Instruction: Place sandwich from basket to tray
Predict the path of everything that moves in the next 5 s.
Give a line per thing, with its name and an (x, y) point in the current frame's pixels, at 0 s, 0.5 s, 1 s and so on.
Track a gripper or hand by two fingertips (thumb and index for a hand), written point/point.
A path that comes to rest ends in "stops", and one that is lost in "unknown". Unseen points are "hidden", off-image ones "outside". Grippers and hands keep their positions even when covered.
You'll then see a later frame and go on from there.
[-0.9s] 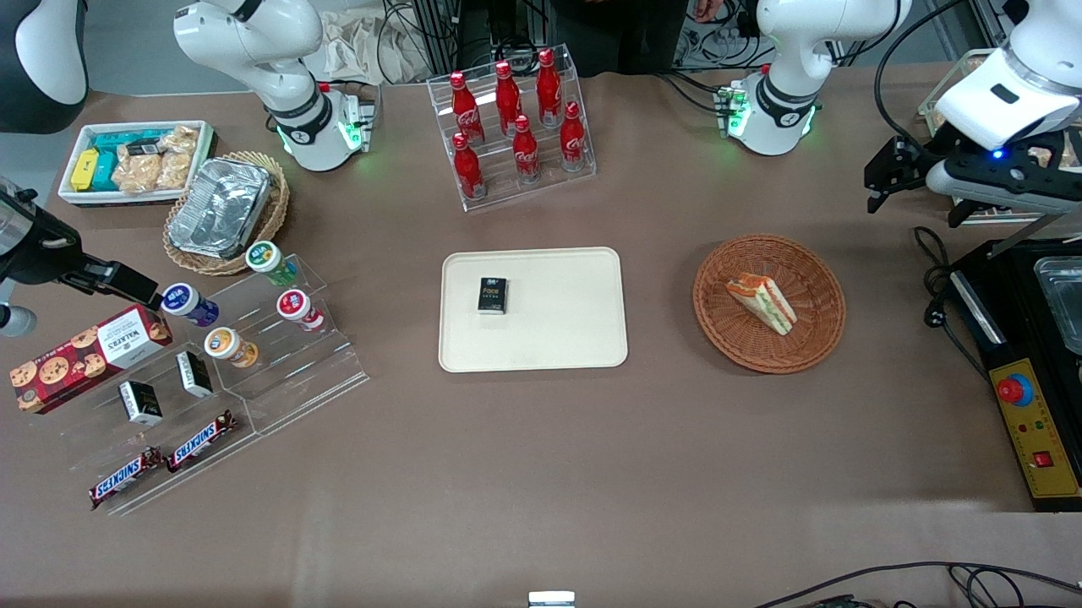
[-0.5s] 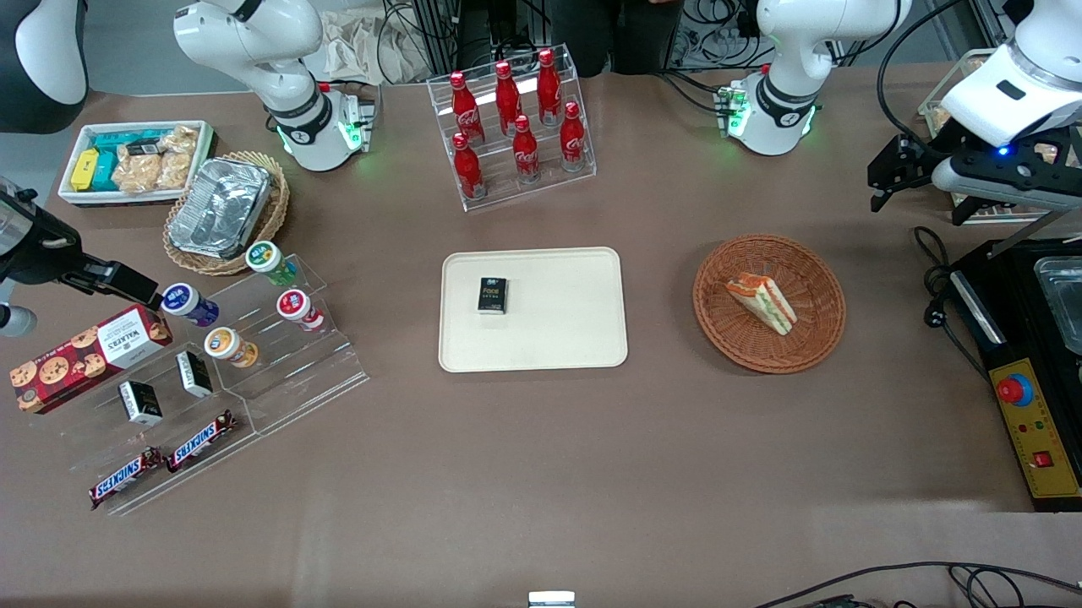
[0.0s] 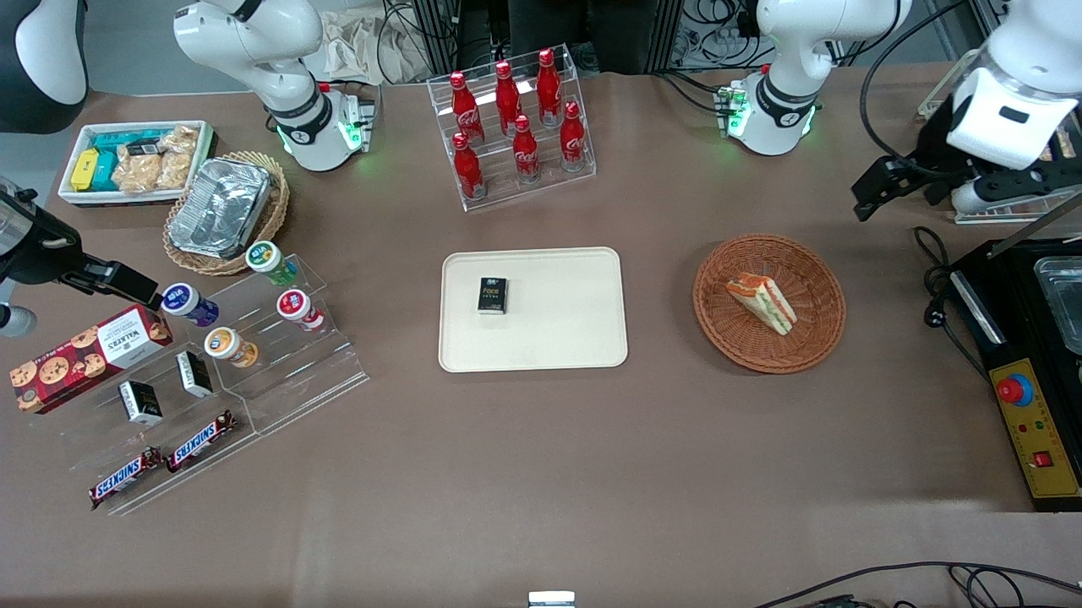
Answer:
wrapped triangular sandwich: (762, 302) (762, 302) (762, 302) (762, 302) (762, 302) (762, 302) (762, 302) (762, 302) (763, 280) (748, 260) (676, 269)
hand on the left: outside outside outside (570, 30)/(558, 41) (541, 10)/(532, 18) (523, 10)/(515, 17) (507, 13)/(500, 21) (492, 16)/(485, 25) (527, 13)/(520, 23) (565, 8)/(558, 20) outside
hand on the right: outside outside outside (668, 10)/(673, 19) (678, 19)/(684, 27) (669, 17)/(675, 26) (655, 14)/(662, 23) (642, 11)/(649, 19) outside outside outside
gripper: (858, 218)/(920, 202) (833, 224)/(880, 189) (810, 243)/(852, 207) (776, 276)/(815, 244) (755, 297)/(791, 266) (753, 306)/(786, 275) (750, 314)/(770, 292) (761, 312)/(772, 300) (778, 256)/(788, 249) (721, 242)/(734, 238) (627, 240)/(639, 240)

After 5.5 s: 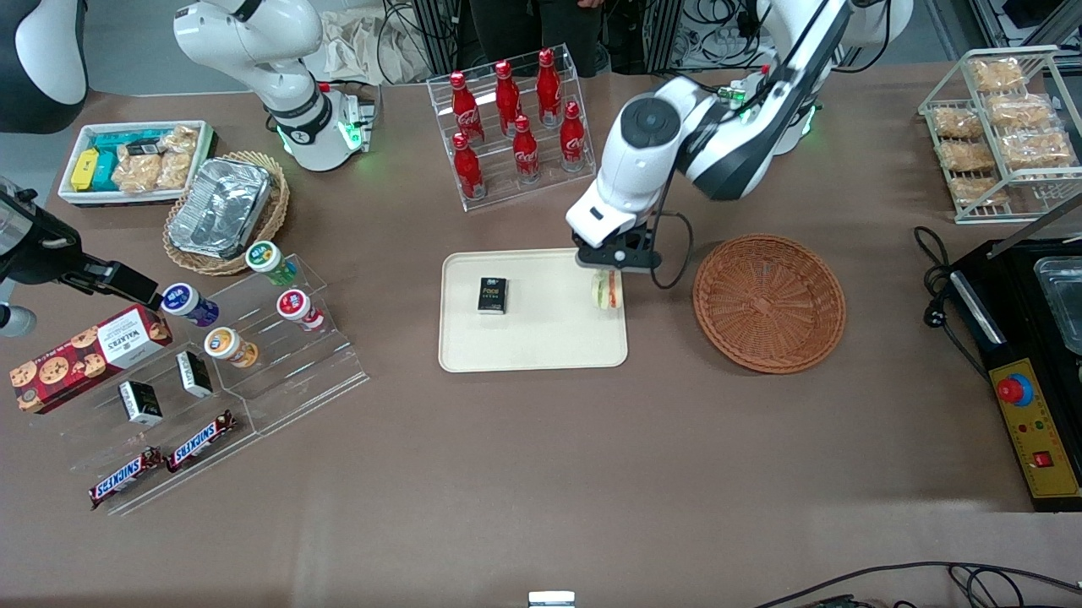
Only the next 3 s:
wrapped triangular sandwich: (607, 277) (602, 292) (600, 302) stops
hand on the left: outside (548, 5)/(541, 13) (569, 8)/(562, 19) (538, 20)/(531, 31) (489, 25)/(482, 37) (475, 28)/(469, 39) (500, 32)/(495, 44)
hand on the right: (582, 2)/(588, 7) outside outside outside (621, 7)/(627, 15) (616, 9)/(622, 18) (641, 8)/(646, 17)
gripper: (599, 261)/(610, 261) (592, 280)/(603, 281) (595, 293)/(606, 294) (578, 296)/(616, 298) (635, 286)/(692, 284) (705, 271)/(767, 267) (814, 231)/(881, 234)

